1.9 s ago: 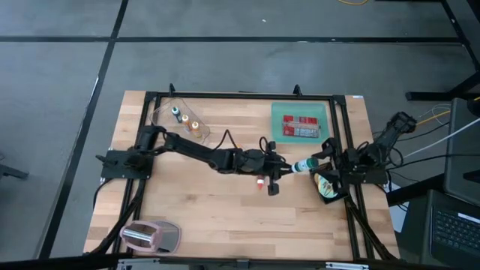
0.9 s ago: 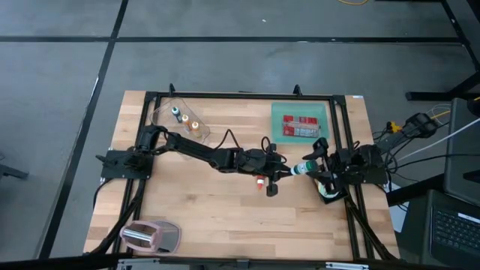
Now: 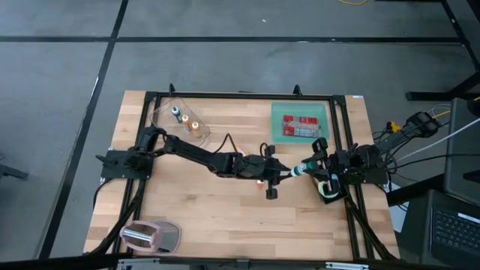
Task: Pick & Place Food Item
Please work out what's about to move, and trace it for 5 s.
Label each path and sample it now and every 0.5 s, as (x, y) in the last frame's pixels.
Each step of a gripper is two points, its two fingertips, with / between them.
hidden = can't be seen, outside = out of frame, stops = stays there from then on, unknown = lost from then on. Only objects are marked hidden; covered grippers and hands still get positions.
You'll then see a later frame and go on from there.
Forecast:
green and white glue bottle: (302, 169) (310, 163) (319, 160) (310, 169) (311, 169) (313, 170) (311, 171) (307, 173) stops
robot's left gripper: (292, 172)/(293, 176) (284, 159)/(287, 169) (291, 159)/(294, 169) (291, 163)/(293, 171) (289, 166)/(292, 173) (290, 165)/(293, 173) (293, 173)/(294, 179) (293, 172)/(295, 178) (291, 173)/(293, 178) (290, 176)/(292, 183) (289, 170)/(291, 175)
robot's right gripper: (303, 170)/(301, 162) (319, 160)/(317, 152) (334, 159)/(331, 150) (317, 169)/(314, 160) (323, 167)/(320, 157) (325, 169)/(322, 159) (325, 171)/(322, 161) (319, 175)/(315, 165) (315, 175)/(312, 165) stops

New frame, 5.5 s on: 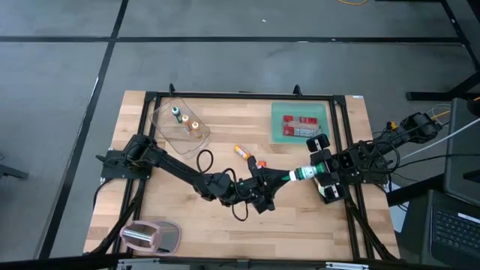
green and white glue bottle: (305, 173) (305, 173) (305, 174) (305, 173) (303, 170) (291, 154) (277, 130) (266, 135) hidden hidden hidden
robot's left gripper: (290, 173)/(291, 177) (290, 176)/(292, 181) (290, 177)/(292, 182) (290, 177)/(291, 179) (289, 173)/(289, 175) (280, 161)/(281, 162) (266, 146)/(267, 147) (264, 137)/(264, 139) (207, 138)/(208, 139) (186, 137)/(187, 138) (182, 124)/(183, 125)
robot's right gripper: (315, 173)/(312, 163) (316, 174)/(312, 164) (315, 174)/(312, 164) (315, 174)/(312, 164) (316, 176)/(311, 163) (327, 174)/(321, 154) (334, 167)/(329, 148) (329, 173)/(324, 156) stops

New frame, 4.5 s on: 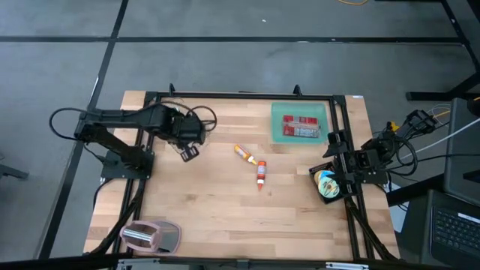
robot's left gripper: (186, 137)/(187, 138) (182, 124)/(183, 125) (173, 136)/(174, 137) (167, 124)/(168, 125) (166, 116)/(168, 117) (161, 114)/(163, 115) (164, 114)/(165, 115) (162, 119)/(163, 120) (165, 118)/(166, 118) (164, 118)/(167, 120) (162, 114)/(166, 117)

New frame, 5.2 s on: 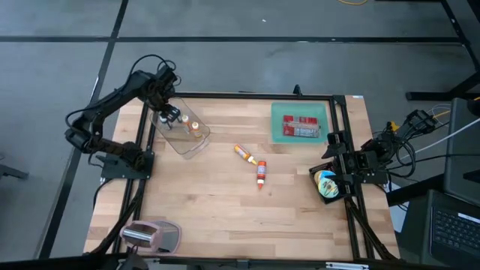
robot's left gripper: (161, 111)/(167, 115) (167, 96)/(174, 102) (208, 95)/(213, 103) (255, 147)/(256, 157) (260, 162)/(257, 171) (258, 162)/(254, 171) (256, 162)/(252, 169) (255, 158)/(252, 164) (252, 159)/(250, 163) stops

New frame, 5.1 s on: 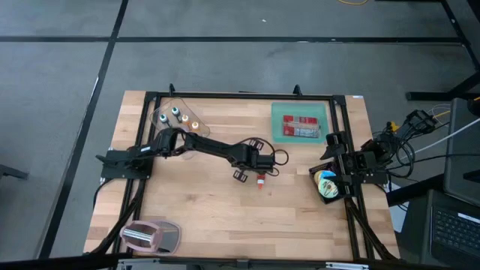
yellow glue bottle: hidden hidden hidden (191, 127) (180, 131) (176, 134) (169, 134) stops
robot's left gripper: (251, 158)/(251, 159) (267, 145)/(267, 147) (264, 114)/(265, 115) (203, 118)/(204, 119) (183, 125)/(184, 125) (179, 130)/(180, 130) (172, 125)/(172, 125) (172, 133)/(175, 135) (189, 140)/(196, 147) (224, 150)/(228, 158) (198, 140)/(199, 148)

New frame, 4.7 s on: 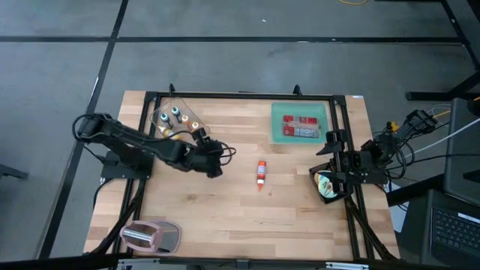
red and white glue bottle: (261, 174) (261, 174) (261, 174) (261, 174) (261, 174) (261, 174) (261, 173) (260, 171) (259, 168) hidden (244, 142)
robot's left gripper: (219, 144)/(222, 152) (181, 141)/(182, 149) (181, 145)/(181, 153) (246, 168)/(247, 177) (259, 177)/(254, 184) (265, 176)/(258, 178) (264, 180)/(256, 181) (266, 174)/(259, 176) (276, 170)/(273, 174) (285, 151)/(286, 157) (252, 135)/(256, 142)

